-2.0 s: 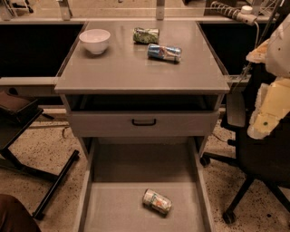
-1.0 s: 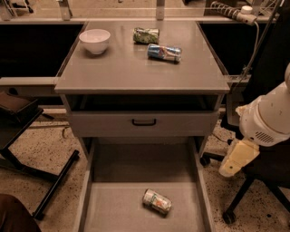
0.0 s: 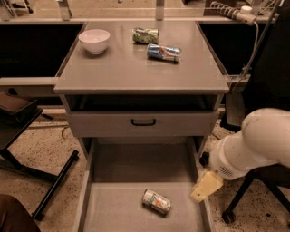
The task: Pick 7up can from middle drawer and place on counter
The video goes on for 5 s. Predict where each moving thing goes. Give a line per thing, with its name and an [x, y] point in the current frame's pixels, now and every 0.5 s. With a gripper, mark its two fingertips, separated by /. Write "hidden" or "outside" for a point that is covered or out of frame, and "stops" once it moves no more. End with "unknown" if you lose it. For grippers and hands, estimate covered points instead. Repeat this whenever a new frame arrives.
robot gripper with yellow fingers: [193, 198]/[210, 153] [176, 207]/[195, 161] [167, 211]/[186, 164] [161, 213]/[181, 167] [158, 215]/[180, 175] [158, 203]/[184, 171] [158, 201]/[186, 171] [158, 204]/[186, 175] [156, 210]/[185, 184] [154, 216]/[182, 191] [150, 220]/[178, 193]

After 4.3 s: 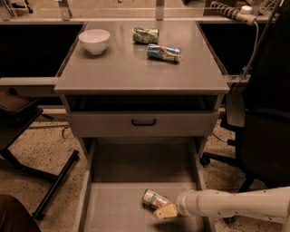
7up can: [157, 202] [157, 202] [157, 202] [156, 202] [152, 201] [151, 201] [148, 200] [147, 196] [146, 177] [155, 147] [160, 137]
robot gripper with yellow fingers: [155, 215]/[184, 190] [152, 218]/[179, 192] [148, 222]/[175, 194] [142, 223]/[169, 192] [136, 221]/[163, 189] [135, 219]/[162, 189] [138, 213]/[157, 192] [141, 206]/[154, 192] [141, 186]/[152, 174] [149, 154]/[160, 142] [154, 139]/[164, 128]

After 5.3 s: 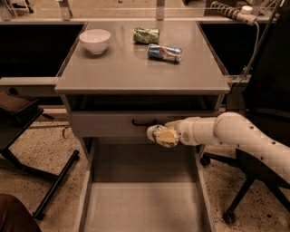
7up can: [162, 136] [162, 139] [165, 137] [179, 120] [194, 103] [191, 85] [179, 72] [165, 66] [158, 64] [154, 65] [153, 65]
robot gripper with yellow fingers: [155, 135]/[165, 125] [156, 139]/[164, 128] [158, 136]/[167, 126] [170, 118]/[179, 109] [183, 100]/[191, 92] [178, 83]/[187, 74] [167, 71]/[176, 61] [154, 66]/[163, 56] [148, 65]/[158, 55] [146, 67]/[157, 57] [146, 68]/[156, 58]

